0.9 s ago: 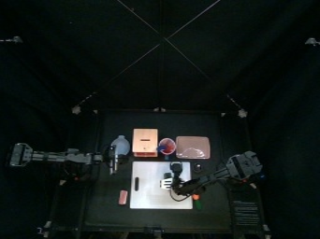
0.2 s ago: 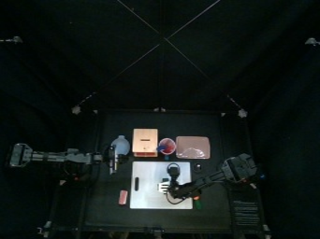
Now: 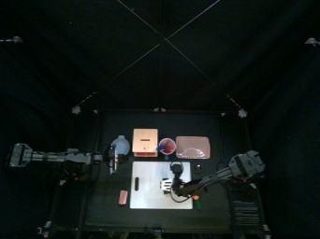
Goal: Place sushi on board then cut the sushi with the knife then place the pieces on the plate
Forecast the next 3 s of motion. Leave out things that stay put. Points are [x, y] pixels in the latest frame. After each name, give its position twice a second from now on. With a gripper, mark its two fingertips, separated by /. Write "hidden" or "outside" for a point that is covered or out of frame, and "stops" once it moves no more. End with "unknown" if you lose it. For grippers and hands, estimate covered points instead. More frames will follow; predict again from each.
right gripper: [171, 189]/[161, 183] [180, 181]/[173, 172] [189, 156]/[182, 150] [186, 154]/[177, 147] [182, 153]/[174, 147] [169, 153]/[160, 149] [168, 151]/[159, 148]

